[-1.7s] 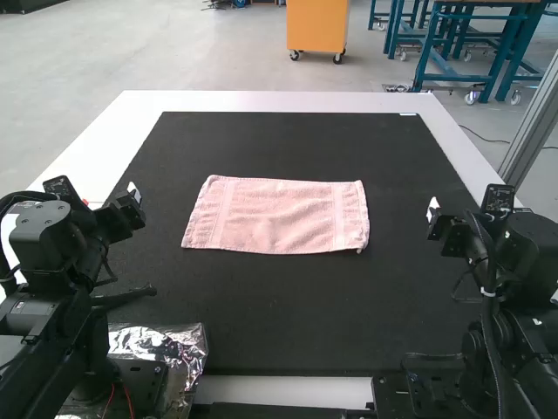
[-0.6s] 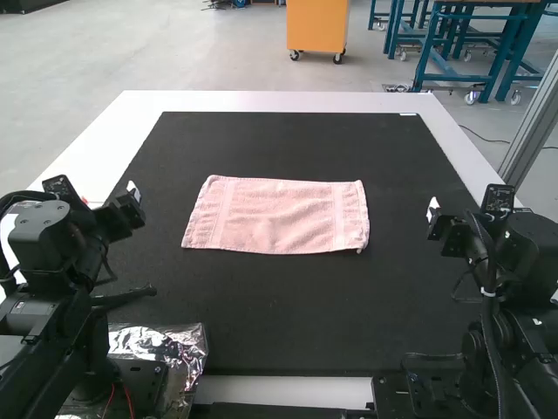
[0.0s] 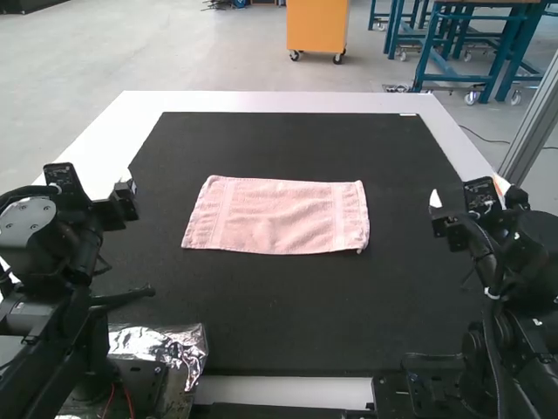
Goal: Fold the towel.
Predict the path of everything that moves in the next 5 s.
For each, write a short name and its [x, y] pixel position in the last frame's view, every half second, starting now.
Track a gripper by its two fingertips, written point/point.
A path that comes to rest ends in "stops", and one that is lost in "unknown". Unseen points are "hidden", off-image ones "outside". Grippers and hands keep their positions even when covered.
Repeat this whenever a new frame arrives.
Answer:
robot's left gripper: [76, 179]/[127, 171] [59, 120]/[116, 125] [133, 155]/[175, 160] [159, 196]/[195, 196] [168, 192]/[202, 191] [174, 193]/[207, 192] [180, 192]/[212, 191] [185, 194]/[205, 194] [201, 194]/[201, 194] [194, 186]/[194, 186] [188, 186]/[188, 186]
robot's right gripper: [439, 196]/[492, 179] [463, 131]/[526, 116] [409, 172]/[448, 168] [380, 191]/[414, 188] [362, 197]/[393, 193] [357, 196]/[386, 192] [350, 193]/[379, 189] [356, 195]/[372, 192] [360, 194]/[360, 194] [361, 182]/[361, 182] [367, 191]/[367, 191]

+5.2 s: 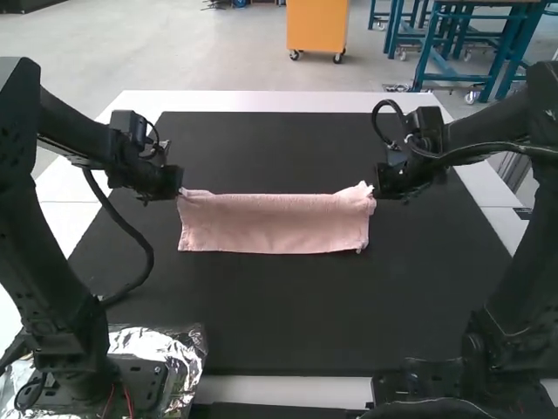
pink towel: [276, 222] [274, 234] [271, 237] [271, 238] [270, 238] [272, 237] [282, 229] [262, 234] [252, 235] [242, 236] [235, 237]
robot's left gripper: [185, 194]/[185, 194] [177, 213]/[177, 213] [165, 235]/[174, 235] [145, 209]/[183, 207] [145, 204]/[182, 200] [145, 204]/[182, 200] [144, 191]/[182, 186] [128, 184]/[167, 179] [117, 187]/[157, 181] stops
robot's right gripper: [369, 193]/[369, 193] [373, 223]/[373, 223] [364, 229]/[374, 228] [353, 222]/[384, 221] [346, 235]/[375, 233] [352, 242]/[352, 242] [353, 200]/[353, 200] [282, 217]/[282, 217] [245, 222]/[245, 222] [204, 235]/[219, 230] [182, 200]/[210, 192]

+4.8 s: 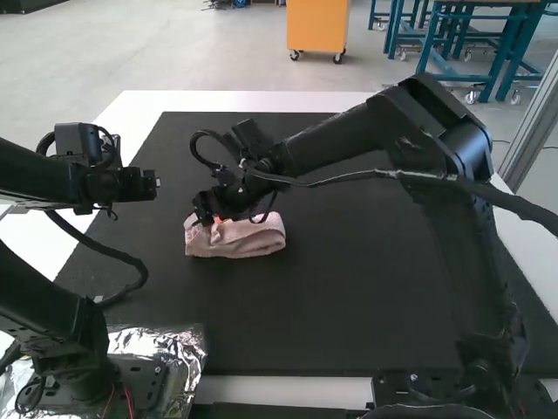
robot's left gripper: [117, 186]/[157, 181] [117, 185]/[157, 180] [117, 185]/[156, 179] [117, 184]/[157, 179] [117, 184]/[157, 178] [119, 183]/[158, 177] [118, 178]/[158, 172] [142, 99]/[183, 94] [88, 26]/[143, 22] [6, 48]/[74, 50] [74, 112]/[136, 122]
robot's right gripper: [188, 228]/[215, 219] [221, 177]/[221, 177] [230, 214]/[230, 214] [227, 225]/[227, 225] [217, 224]/[217, 224] [205, 242]/[205, 242] [209, 226]/[211, 226] [296, 16]/[329, 24] outside outside [508, 107]/outside

